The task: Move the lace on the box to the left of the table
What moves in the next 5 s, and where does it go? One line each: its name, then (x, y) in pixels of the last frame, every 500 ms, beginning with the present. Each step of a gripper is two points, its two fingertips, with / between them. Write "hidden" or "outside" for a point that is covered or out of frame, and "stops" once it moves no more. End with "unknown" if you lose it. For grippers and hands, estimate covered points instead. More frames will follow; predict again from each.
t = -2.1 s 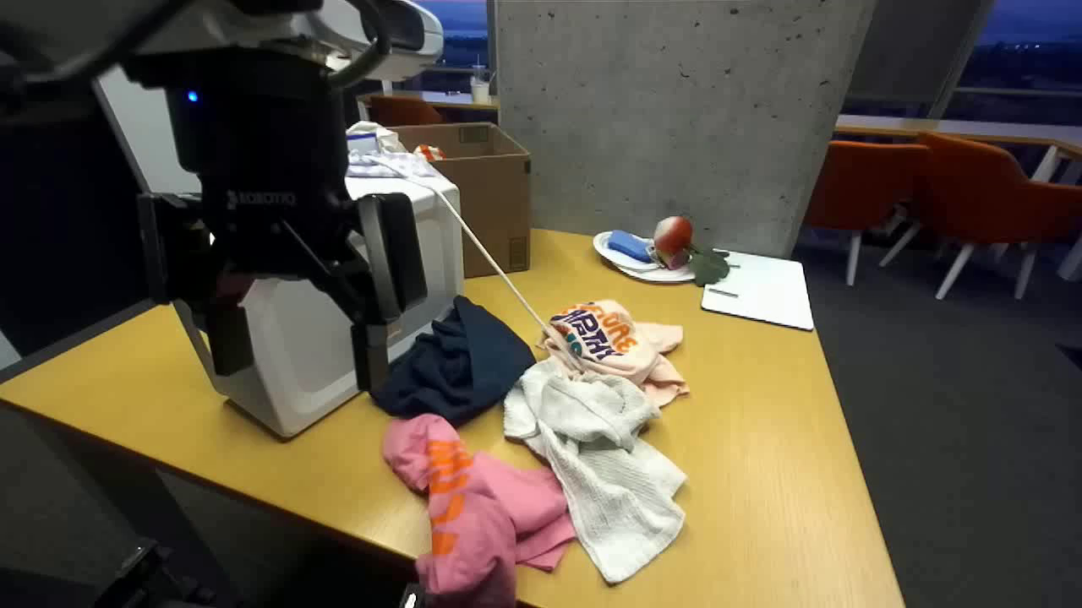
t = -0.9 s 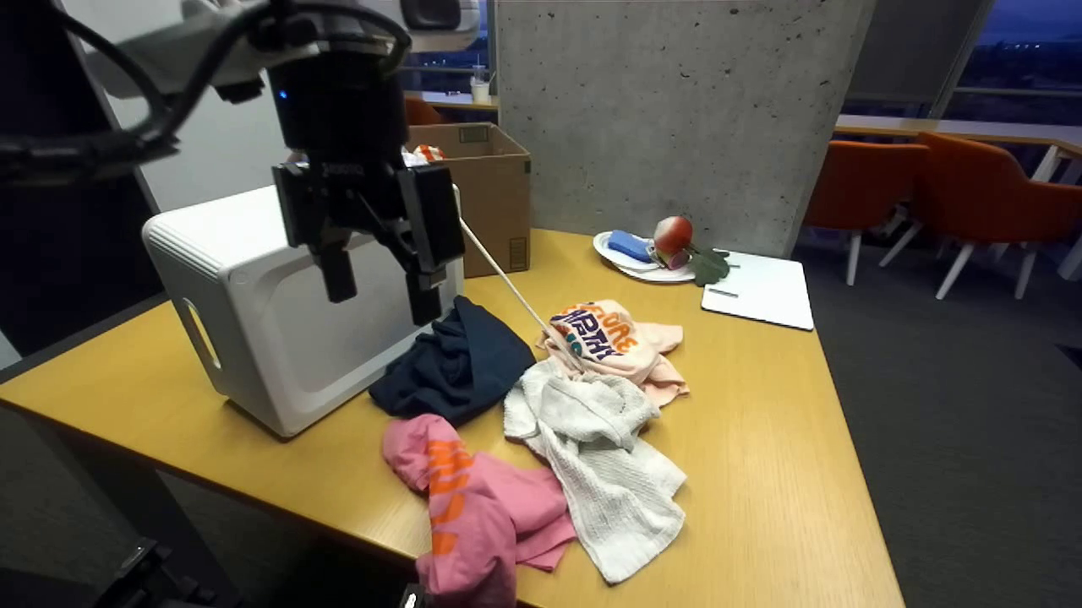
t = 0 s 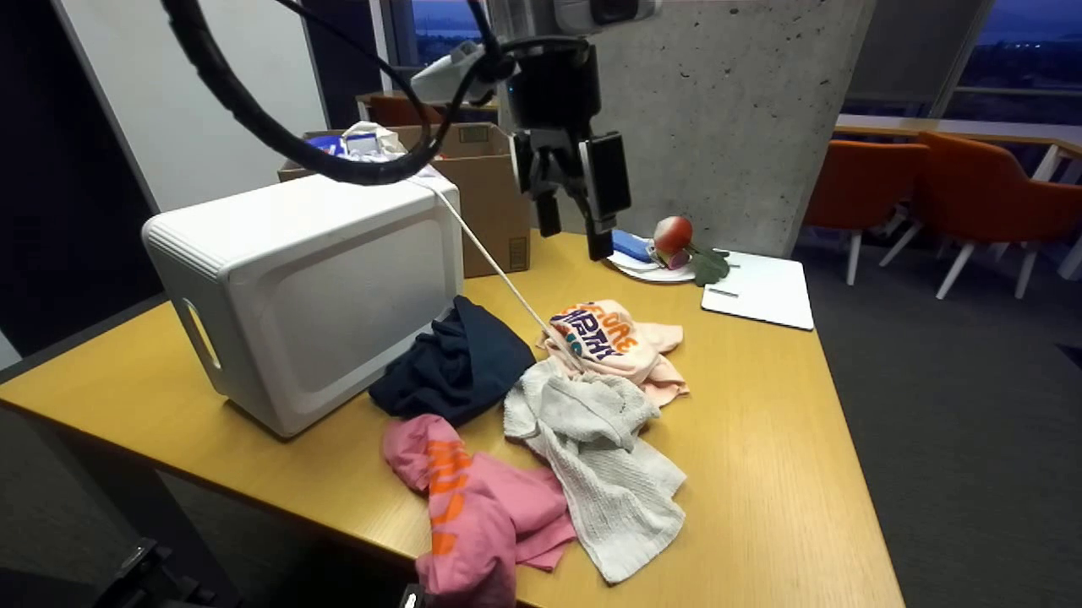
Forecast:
white lace: (485, 255) (485, 255) (485, 255) (485, 255) (485, 255) (485, 255) (485, 255) (485, 255) (487, 255) (493, 237) (502, 201)
gripper: (600, 259)/(553, 238) (643, 278)/(609, 254) (614, 236)/(604, 209) (554, 240)/(555, 210) (562, 247)/(563, 212) (562, 279)/(559, 237) (523, 289)/(516, 248) (495, 293)/(487, 262) (490, 284)/(487, 275) (488, 249)/(488, 248) (505, 192)/(505, 191)

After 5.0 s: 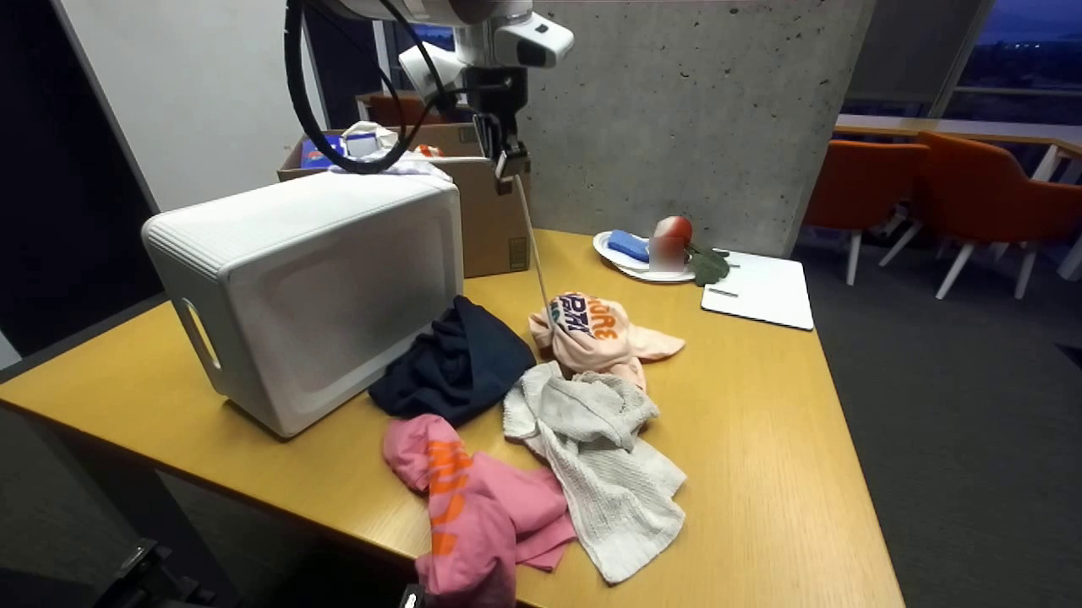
white lace: (502, 201) (513, 176) (541, 150) (570, 123) (707, 179) (853, 241) (833, 286) (808, 303) (755, 364) (711, 408) (695, 404)
gripper: (505, 192)/(505, 191) (534, 138)/(533, 137) (568, 66)/(567, 66) (642, 18)/(641, 18) outside (1030, 11)/(1027, 11) (978, 98)/(975, 98) (920, 113)/(918, 114) (771, 251)/(770, 251) (684, 351)/(683, 351) (623, 349)/(622, 348)

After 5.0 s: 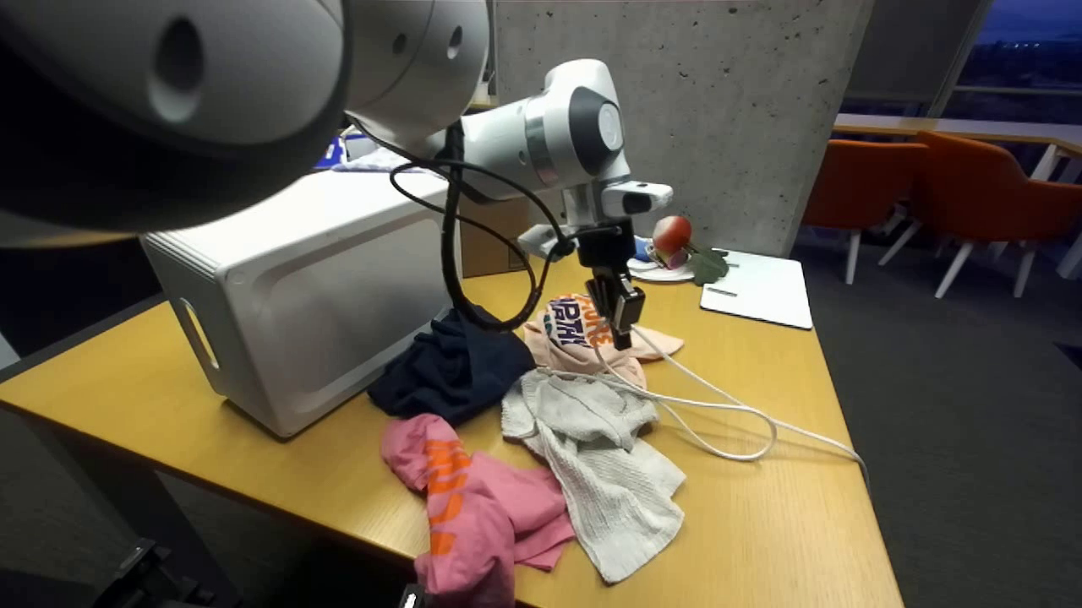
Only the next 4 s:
white lace: (695, 404) (644, 378) (666, 391) (685, 395) (693, 406) (688, 421) (684, 433) stops
gripper: (623, 349)/(622, 348) (543, 288)/(542, 288) (583, 337)/(583, 337) (662, 357)/(661, 357) (691, 403)/(690, 403) (692, 464)/(691, 464) (662, 468)/(657, 465) (668, 431)/(647, 420) (669, 370)/(639, 362)

